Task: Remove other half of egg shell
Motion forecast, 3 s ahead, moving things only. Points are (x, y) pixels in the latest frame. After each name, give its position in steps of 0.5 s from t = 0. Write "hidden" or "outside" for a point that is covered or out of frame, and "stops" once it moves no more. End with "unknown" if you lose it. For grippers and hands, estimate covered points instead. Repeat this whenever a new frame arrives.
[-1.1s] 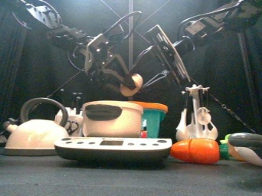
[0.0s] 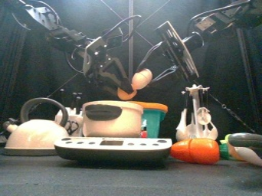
tan egg shell half: (127, 93) (127, 93) (125, 93) (115, 94) (97, 99) (85, 115) (80, 139)
robot's left gripper: (120, 84) (120, 85) (120, 85) (107, 86) (92, 90) (81, 102) (81, 100)

